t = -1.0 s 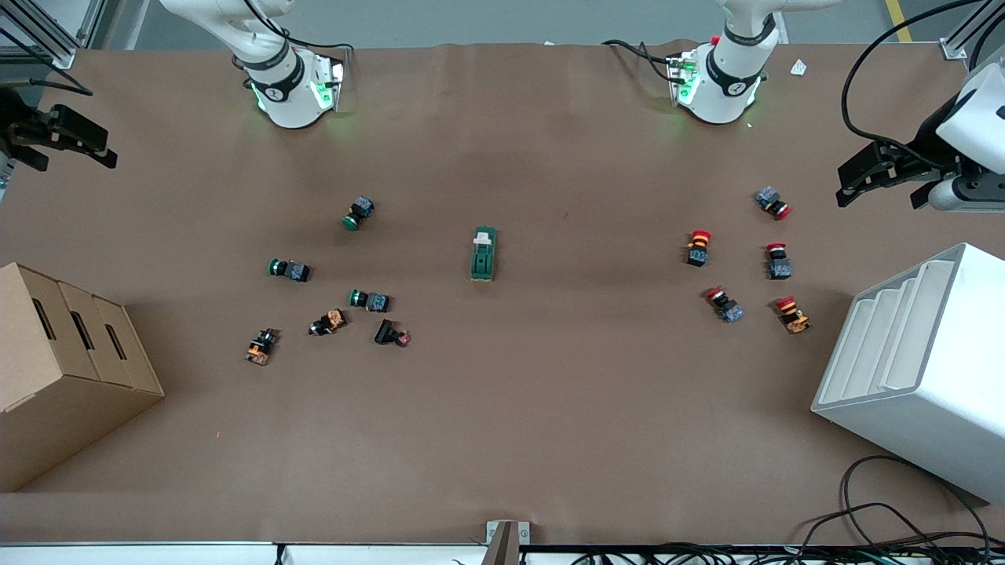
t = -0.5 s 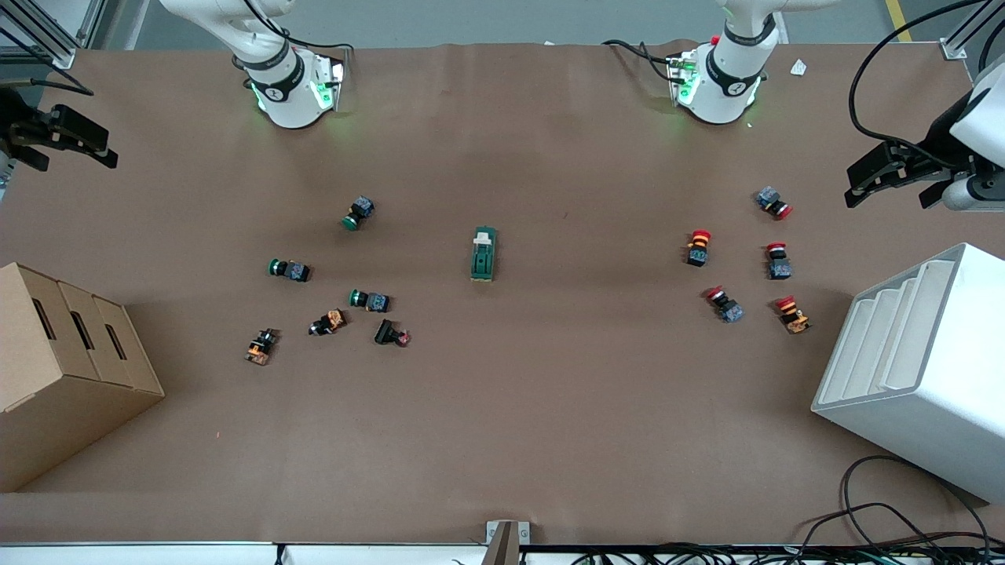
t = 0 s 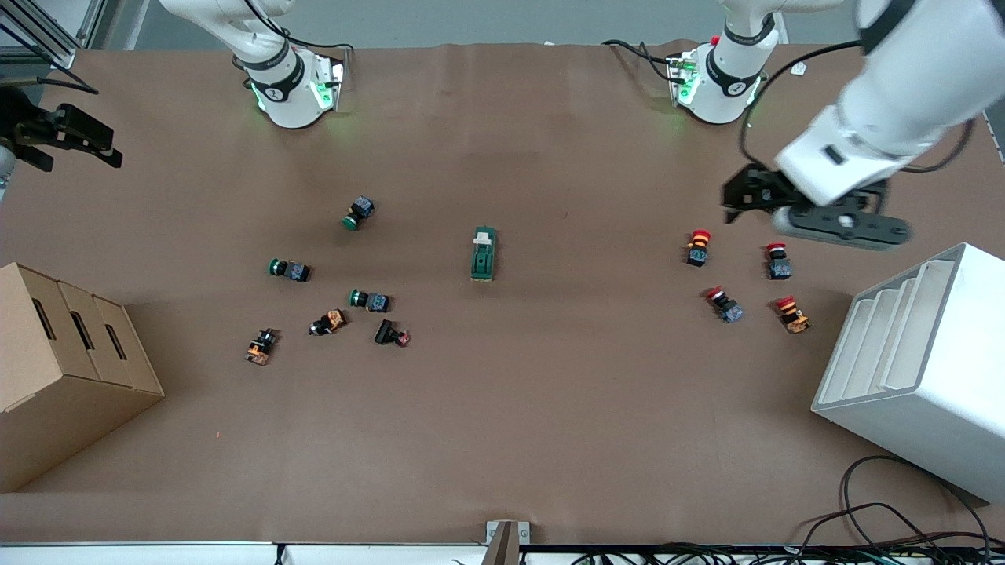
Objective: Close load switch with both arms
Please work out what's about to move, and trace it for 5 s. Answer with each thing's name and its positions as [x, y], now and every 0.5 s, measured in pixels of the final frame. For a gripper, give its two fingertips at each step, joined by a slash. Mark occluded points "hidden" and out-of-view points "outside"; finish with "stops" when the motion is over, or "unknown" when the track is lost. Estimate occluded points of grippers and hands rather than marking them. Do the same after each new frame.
robot's left gripper: [733, 219]/[796, 229] [596, 201]/[653, 197] [491, 208]/[537, 192] [465, 226]/[503, 211] [461, 229]/[499, 221] [464, 234]/[502, 233] stops
robot's right gripper: [54, 166]/[118, 162] [70, 185]/[132, 182] [116, 244]/[171, 241] [232, 261]/[281, 272] [351, 258]/[391, 283] [427, 246]/[462, 271] [461, 232]/[494, 256] [478, 224]/[509, 248] [483, 230]/[513, 255] [479, 254]/[509, 280] [478, 265]/[508, 289]

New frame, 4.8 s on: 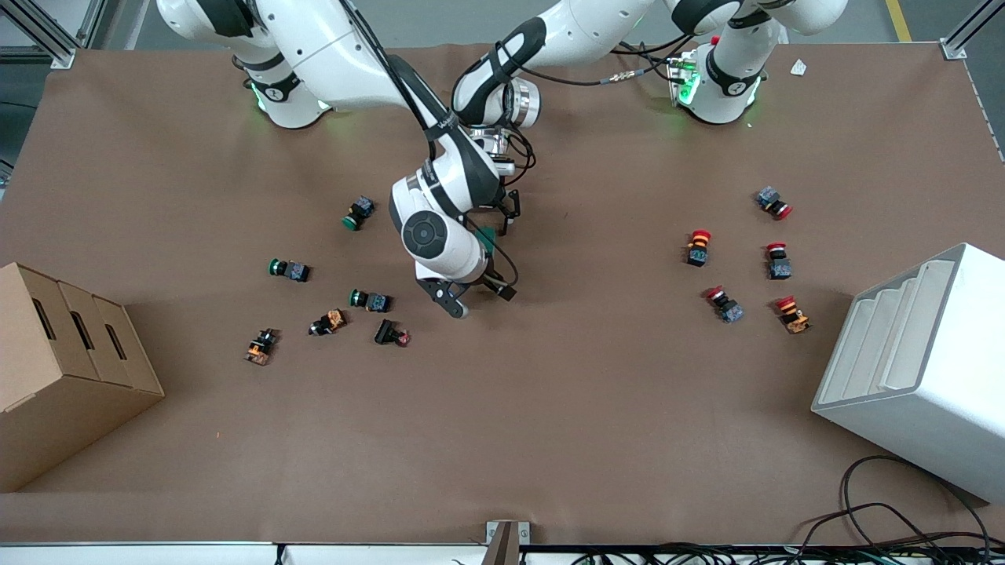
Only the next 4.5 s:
robot's left gripper: [466, 233]/[504, 235] [466, 233]/[504, 235] [466, 233]/[503, 236] [461, 248]/[500, 246] [451, 267]/[493, 257] [472, 272]/[522, 261] [574, 287]/[631, 271] [669, 281]/[729, 265] [805, 233]/[874, 230] [824, 191]/[886, 190]
robot's right gripper: [479, 265]/[508, 290] [448, 281]/[481, 304] [320, 308]/[364, 320] [182, 297]/[236, 300] [112, 255]/[169, 256] [66, 257]/[127, 261] [87, 251]/[146, 253] [62, 217]/[121, 221] [54, 178]/[114, 181] [54, 162]/[114, 165]

